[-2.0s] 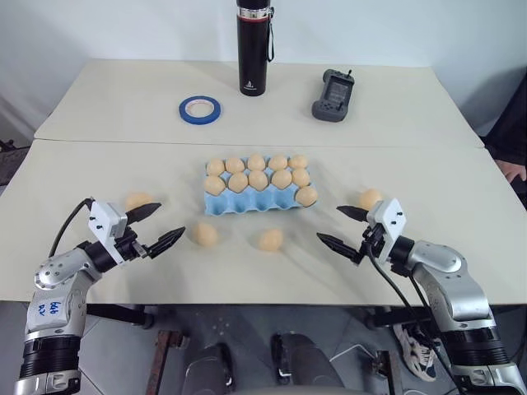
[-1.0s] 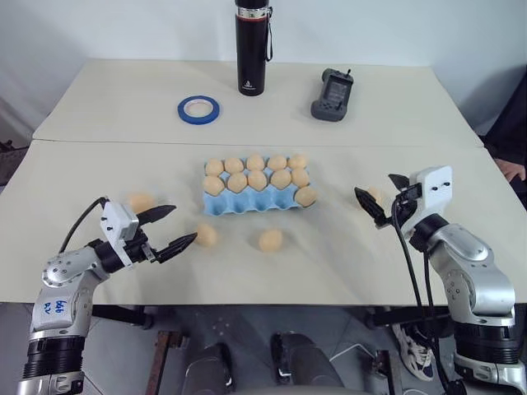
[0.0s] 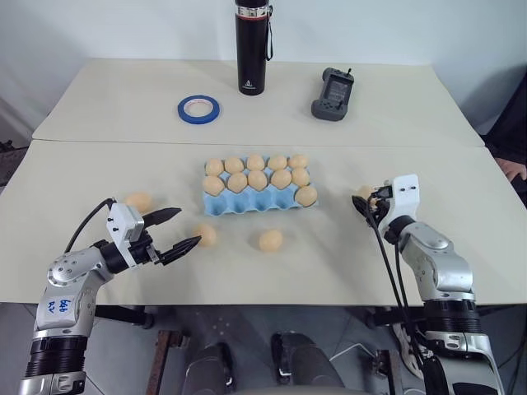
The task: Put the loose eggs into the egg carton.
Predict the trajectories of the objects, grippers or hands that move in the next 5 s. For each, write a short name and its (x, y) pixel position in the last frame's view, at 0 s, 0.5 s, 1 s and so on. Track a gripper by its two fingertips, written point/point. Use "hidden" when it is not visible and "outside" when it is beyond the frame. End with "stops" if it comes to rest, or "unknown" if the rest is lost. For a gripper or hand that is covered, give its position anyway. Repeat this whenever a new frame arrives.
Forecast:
brown egg: (367, 197) (306, 181) (279, 192) (282, 194) stops
brown egg: (271, 240) (271, 240) (271, 240) (271, 240) (271, 240) (271, 240) (270, 240) (263, 204) (261, 190) (262, 199) (261, 199)
left gripper: (182, 209)/(202, 236) (184, 207)/(203, 235) (187, 206)/(207, 235) (181, 211)/(202, 239) (178, 213)/(199, 241) (176, 215)/(197, 243) (175, 213)/(197, 239) (174, 211)/(196, 238) (173, 209)/(195, 235) (164, 209)/(189, 235) (161, 214)/(189, 237)
right gripper: (375, 188)/(352, 196) (317, 174)/(292, 184) (287, 184)/(262, 198) (291, 195)/(268, 216) (280, 225)/(265, 253) (270, 225)/(256, 254) (268, 228)/(258, 249) (265, 192)/(250, 212) (266, 173)/(249, 197) (291, 191)/(277, 224) (324, 216)/(316, 252)

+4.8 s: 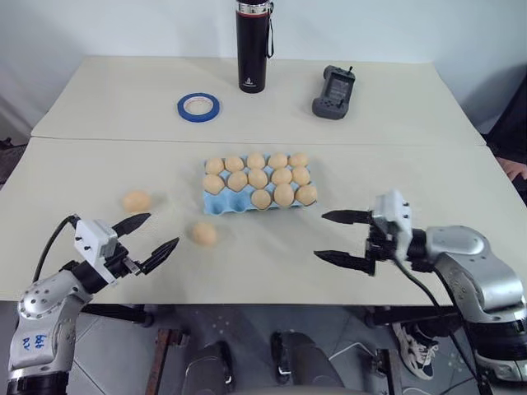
brown egg: (205, 235) (205, 235) (205, 235) (210, 235) (223, 225) (241, 202) stops
brown egg: (137, 202) (138, 202) (140, 202) (141, 202) (142, 201) (146, 199) (147, 198) (146, 198) (147, 198) (146, 199) (152, 194)
left gripper: (152, 214)/(179, 238) (175, 215)/(204, 236) (199, 215)/(228, 234) (210, 219)/(231, 232) (224, 211)/(239, 221) (242, 188)/(257, 197) (243, 180)/(266, 190) (200, 200)/(229, 215) (142, 226)/(174, 239) (118, 204)/(153, 214) (134, 180)/(163, 188)
right gripper: (321, 216)/(313, 252) (329, 217)/(320, 253) (336, 219)/(327, 253) (336, 218)/(326, 253) (328, 221)/(319, 256) (318, 229)/(308, 263) (316, 232)/(306, 264) (316, 231)/(307, 263) (315, 229)/(307, 262) (315, 226)/(306, 259) (314, 224)/(305, 257)

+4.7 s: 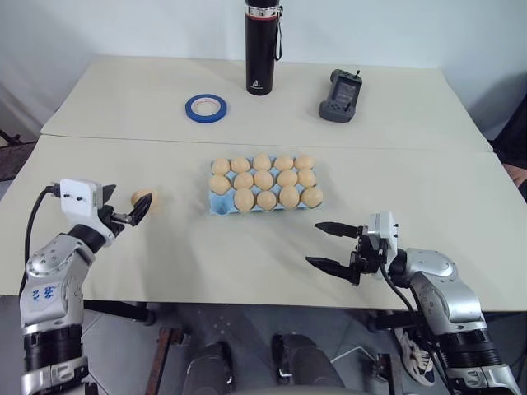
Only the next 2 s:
brown egg: (145, 200) (157, 190) (170, 180) (196, 186) (215, 197)
left gripper: (116, 184)/(152, 193) (145, 177)/(171, 185) (175, 169)/(190, 177) (199, 165)/(217, 179) (214, 165)/(235, 185)

